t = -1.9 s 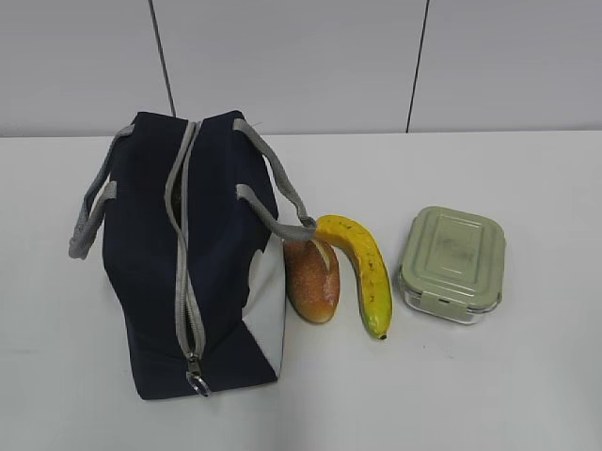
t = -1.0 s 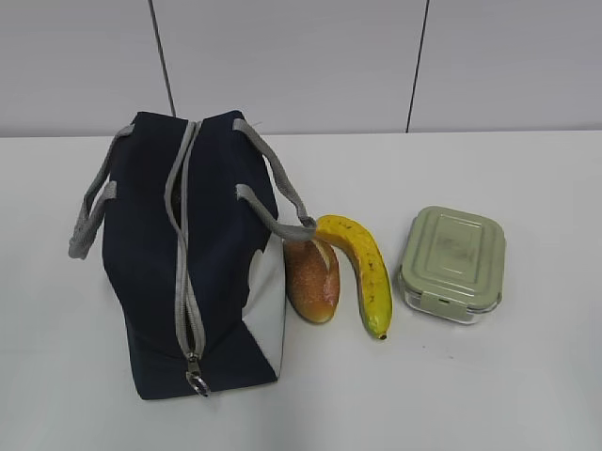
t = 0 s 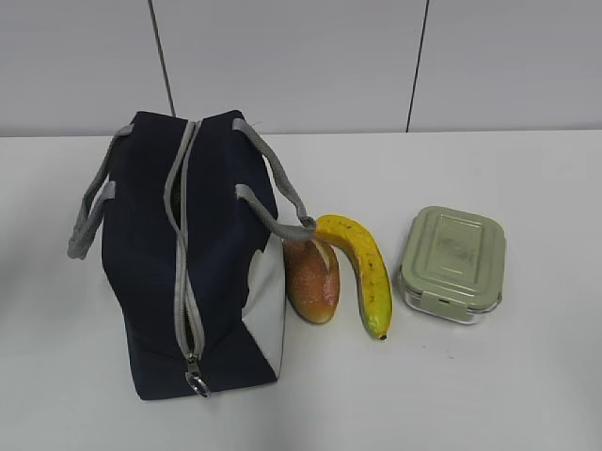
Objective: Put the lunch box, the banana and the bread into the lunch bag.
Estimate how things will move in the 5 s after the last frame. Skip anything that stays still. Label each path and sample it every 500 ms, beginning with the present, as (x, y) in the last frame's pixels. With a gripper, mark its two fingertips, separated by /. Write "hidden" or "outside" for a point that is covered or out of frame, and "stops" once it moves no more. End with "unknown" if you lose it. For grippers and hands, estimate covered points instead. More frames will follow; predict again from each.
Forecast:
robot's left gripper: outside (63, 150)/(102, 133) (117, 182)/(154, 169) (134, 176)/(135, 176) stops
robot's right gripper: outside outside outside outside outside outside outside outside (574, 299)/outside (500, 289)/(553, 300) (501, 281)/(543, 302)

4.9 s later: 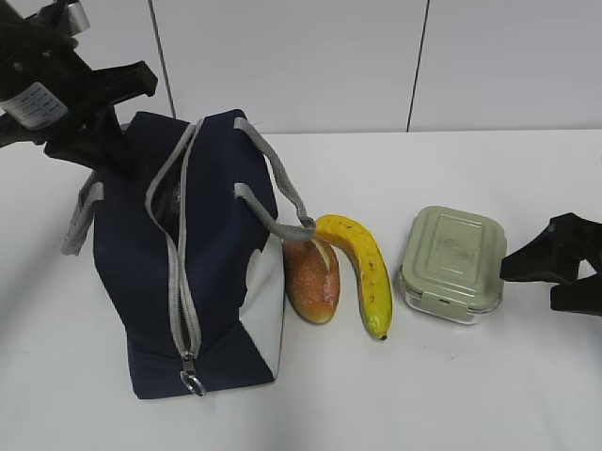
navy lunch bag: (188, 255) (188, 255) (188, 255) (188, 255) (188, 255) (188, 254) (188, 251) (191, 246) (197, 240) (204, 239) (206, 238)
green-lidded lunch box: (452, 265) (452, 265) (452, 265) (452, 265) (450, 264) (440, 262) (433, 198) (365, 124) (276, 98) (254, 146) (243, 185)
brown bread roll: (311, 279) (311, 279) (311, 279) (311, 279) (311, 279) (311, 279) (311, 279) (312, 279) (315, 277) (322, 274) (327, 271)
robot's left gripper: (137, 175)/(137, 175) (137, 175)/(137, 175) (137, 175)/(137, 175) (137, 175)/(137, 175) (136, 176)/(136, 176) (136, 175)/(136, 175) (138, 171)/(138, 171) (139, 168)/(139, 168) (155, 158)/(155, 158) (158, 155)/(158, 155) (159, 154)/(159, 154)
robot's right gripper: (503, 278)/(547, 299) (476, 266)/(509, 290) (477, 251)/(510, 273) (469, 260)/(502, 287) (453, 259)/(481, 289) (454, 260)/(473, 283) (445, 217)/(457, 240) (386, 107)/(397, 133) (296, 83)/(314, 116) (267, 143)/(291, 171) (265, 169)/(293, 192)

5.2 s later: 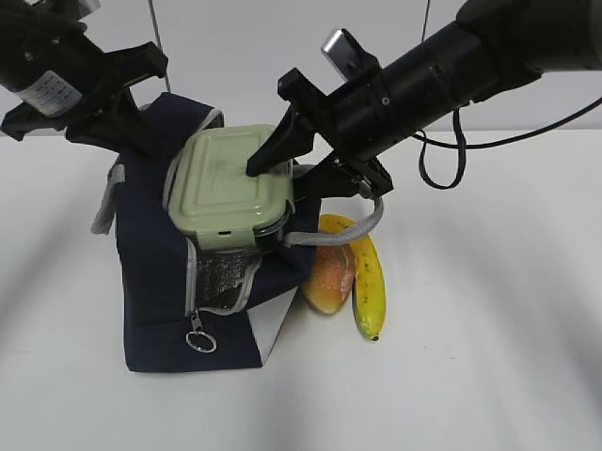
green-lidded lunch box: (231, 189) (209, 195) (205, 220) (205, 239) (205, 248) (204, 255) stops
robot's right gripper: (250, 175)/(278, 197) (212, 186)/(241, 208) (210, 218)/(237, 238) (216, 234)/(246, 252) (212, 225)/(247, 245) (259, 135)/(301, 148) (342, 243)/(385, 244) (352, 282)/(392, 277) (357, 264)/(395, 261) (344, 264)/(381, 261) (348, 268)/(370, 266)

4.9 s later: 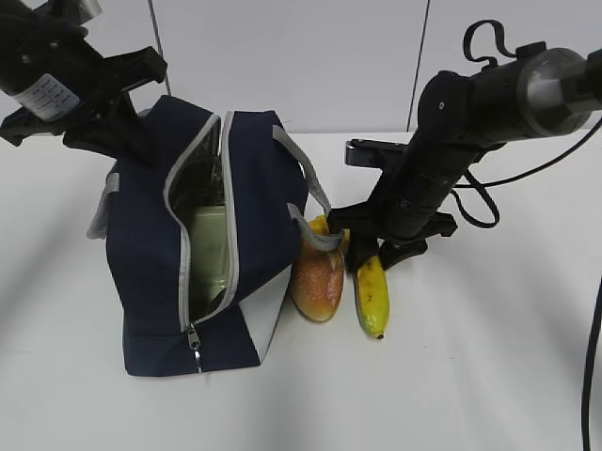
green-lidded lunch box: (199, 256) (199, 256) (200, 256) (201, 256) (205, 256) (210, 256) (214, 256) (214, 256) (212, 256) stops
yellow banana: (361, 269) (387, 251) (328, 218) (269, 184) (239, 175) (224, 198) (210, 221) (206, 229) stops
robot's right gripper: (346, 269)/(372, 266) (382, 247)/(404, 241) (357, 127)/(382, 126) (238, 112)/(264, 128) (249, 184)/(274, 193) (238, 183)/(263, 194) (189, 185)/(233, 209) (233, 149)/(279, 158) (315, 186)/(361, 185) (344, 268)/(389, 265) (308, 288)/(361, 283)

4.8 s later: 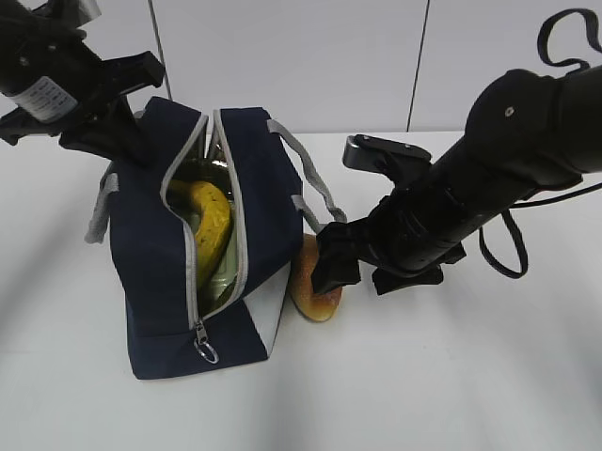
brown bread roll: (315, 277) (315, 279) (316, 280) (305, 248) (279, 172) (248, 122) (208, 169) (193, 202) stops
robot's right gripper: (314, 289)/(367, 285) (290, 271)/(341, 266) (278, 280)/(319, 276) (331, 261)/(366, 253) (364, 178)/(403, 171) (215, 110)/(255, 130) (178, 156)/(216, 176) (167, 175)/(219, 196) (222, 153)/(274, 152) (256, 165)/(298, 157) (269, 182)/(270, 182)

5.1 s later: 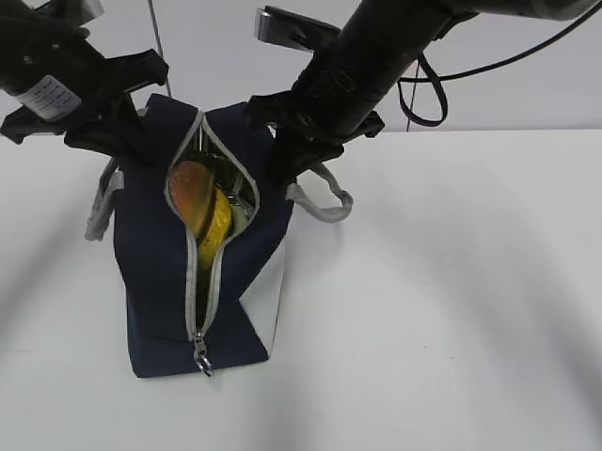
navy lunch bag: (201, 236) (283, 224) (315, 233) (331, 237) (337, 238) stops
green-lidded lunch box: (211, 252) hidden (334, 256) hidden hidden hidden hidden hidden hidden hidden hidden
yellow banana: (210, 235) (288, 253) (315, 233) (327, 226) (331, 227) stops
brown bread roll: (190, 200) (285, 211) (298, 220) hidden hidden hidden hidden hidden hidden hidden hidden
robot's left gripper: (161, 162)/(161, 162) (243, 154)/(243, 154) (264, 162)/(264, 162) (250, 166)/(278, 156) (235, 121)/(270, 115) (228, 192)/(261, 199) (218, 205)/(250, 214) stops
robot's right gripper: (270, 177)/(270, 177) (328, 132)/(328, 132) (361, 170)/(362, 169) (341, 181)/(382, 171) (386, 149)/(432, 138) (457, 267)/(499, 240) (429, 442)/(445, 375) (400, 443)/(421, 389) outside/(372, 410) (340, 436)/(356, 385) (336, 424)/(352, 376)

